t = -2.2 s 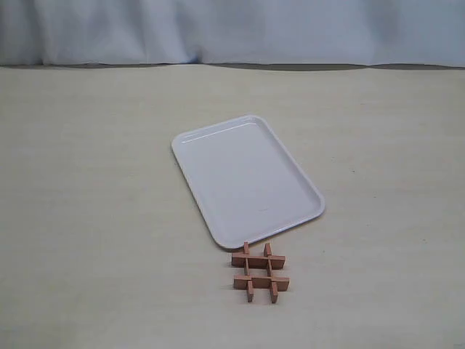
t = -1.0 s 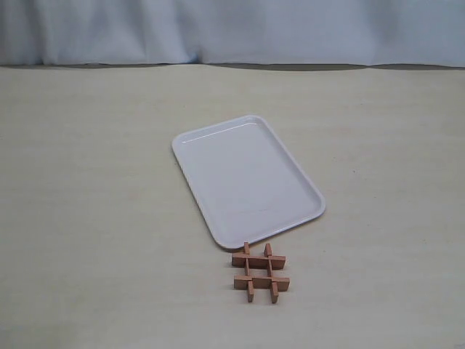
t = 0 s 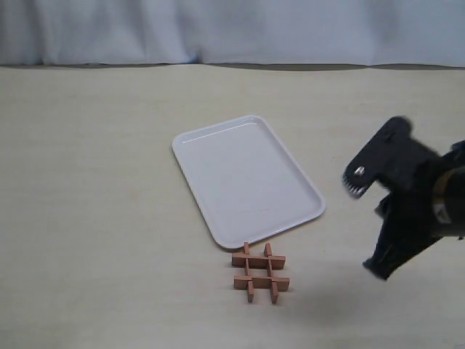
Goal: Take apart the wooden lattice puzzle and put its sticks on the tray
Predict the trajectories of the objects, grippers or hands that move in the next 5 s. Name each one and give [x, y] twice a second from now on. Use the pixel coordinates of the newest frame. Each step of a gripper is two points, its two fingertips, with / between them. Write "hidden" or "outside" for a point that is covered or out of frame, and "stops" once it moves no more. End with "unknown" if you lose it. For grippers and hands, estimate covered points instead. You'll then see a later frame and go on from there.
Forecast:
light brown notched wooden stick: [262, 282] [262, 282] [262, 282] [262, 282] [262, 282] [262, 282] [262, 282] [261, 283] [253, 277] [241, 241] [236, 176]
brown notched wooden stick: [258, 261] [258, 261] [258, 261] [258, 261] [258, 261] [258, 261] [258, 261] [258, 261] [253, 264] [246, 268] [246, 268]
brown notched wooden stick: [271, 273] [271, 273] [271, 273] [271, 273] [271, 273] [271, 273] [271, 273] [270, 273] [265, 276] [259, 279] [259, 279]
brown notched wooden stick: [248, 272] [248, 272] [248, 272] [248, 272] [248, 272] [248, 272] [248, 272] [247, 273] [242, 276] [236, 280] [236, 280]
robot's right gripper: [383, 210]/[386, 207] [312, 290]/[312, 284] [291, 308]/[294, 276] [287, 299]/[289, 268] [296, 299]/[295, 268] [289, 299]/[290, 269] [291, 305]/[291, 275] [284, 287]/[283, 275] [274, 287]/[273, 282] [266, 245]/[266, 239] [277, 174]/[279, 170]

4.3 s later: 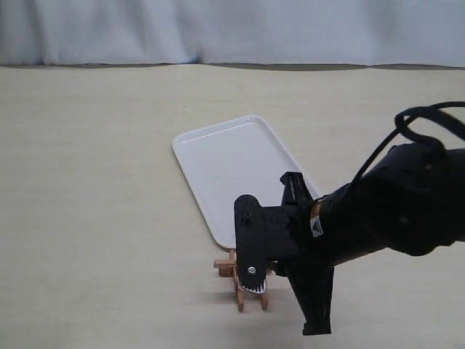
light brown notched wooden stick: [243, 267] [238, 202] [233, 137] [220, 147] [206, 171] stops
brown notched wooden stick: [246, 268] [246, 268] [246, 268] [246, 268] [246, 268] [246, 268] [246, 268] [246, 268] [246, 268] [245, 266] [243, 256]
robot's right gripper: [269, 266]/[269, 261] [270, 193]/[272, 188] [248, 142]/[251, 140] [218, 156]/[244, 146] [257, 193]/[278, 167] [304, 275]/[303, 237] [286, 284]/[284, 247] [271, 288]/[269, 257] [267, 274]/[267, 261] [268, 278]/[267, 257] [268, 269]/[267, 263]

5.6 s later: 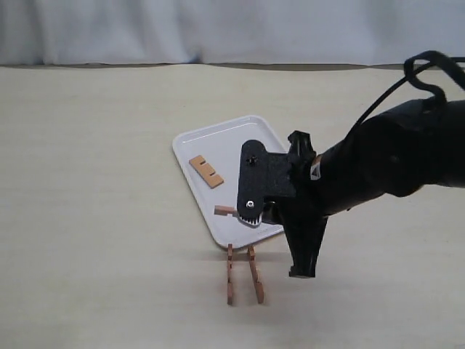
brown notched wooden stick: [242, 213] [242, 125] [249, 167] [254, 169] [254, 169] [254, 169] [254, 169] [254, 169] [254, 169] hidden hidden
brown notched wooden stick: [255, 274] [255, 274] [255, 274] [255, 274] [255, 274] [261, 272] [272, 268] [273, 268] [273, 268] [276, 259] [278, 250]
robot's right gripper: [267, 221]/[267, 216] [258, 137]/[261, 134] [248, 171]/[271, 158] [269, 194]/[296, 176] [246, 249]/[273, 226] [253, 277]/[280, 255] [253, 271]/[280, 247] [252, 283]/[276, 253] [256, 282]/[280, 254] [255, 266]/[281, 245] [258, 262]/[273, 250]

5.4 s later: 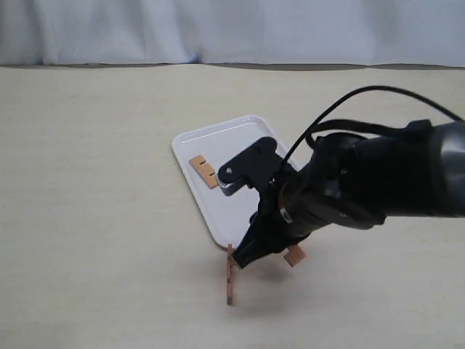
brown notched wooden stick: [280, 241] [232, 170] [234, 174] [236, 180] hidden hidden hidden hidden [236, 180] stops
brown notched wooden stick: [230, 274] [230, 274] [230, 274] [230, 274] [230, 274] [230, 274] [228, 264] [238, 200] [270, 157] [270, 168] [270, 168]
robot's right gripper: [260, 233]/[275, 220] [216, 161]/[232, 151] [222, 162]/[237, 154] [204, 153]/[234, 136] [206, 221]/[240, 201] [213, 264]/[248, 247] [228, 270]/[234, 268] [205, 170]/[210, 167] [270, 152]/[274, 150] [262, 146]/[293, 133] [330, 205]/[333, 203]

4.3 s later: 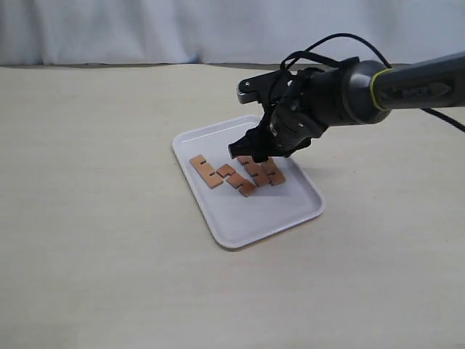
robot's right gripper: [256, 153]/[284, 144] [305, 157]/[315, 152] [350, 228]/[352, 226] [447, 128]/[451, 127] outside outside outside outside outside outside outside

